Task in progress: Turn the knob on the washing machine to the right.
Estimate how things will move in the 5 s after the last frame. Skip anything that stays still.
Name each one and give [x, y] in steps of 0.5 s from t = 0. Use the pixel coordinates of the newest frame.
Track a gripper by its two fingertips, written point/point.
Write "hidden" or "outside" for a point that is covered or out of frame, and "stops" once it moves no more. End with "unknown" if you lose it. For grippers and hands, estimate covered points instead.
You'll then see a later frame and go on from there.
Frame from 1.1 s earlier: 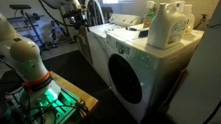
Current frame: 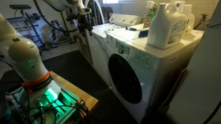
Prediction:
gripper: [92, 36]/[86, 37] [98, 38]/[94, 38] [103, 41]/[100, 40] [110, 48]/[106, 45] [111, 49]/[107, 46] [117, 49]/[113, 45] [120, 51]/[116, 47] [122, 52]/[118, 48] [122, 53]/[118, 50] stops

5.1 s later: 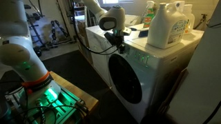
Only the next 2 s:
gripper: [121, 54]/[118, 50] [121, 54]/[118, 50] [120, 54]/[118, 50] [122, 56]/[117, 49] [118, 49]/[112, 45]

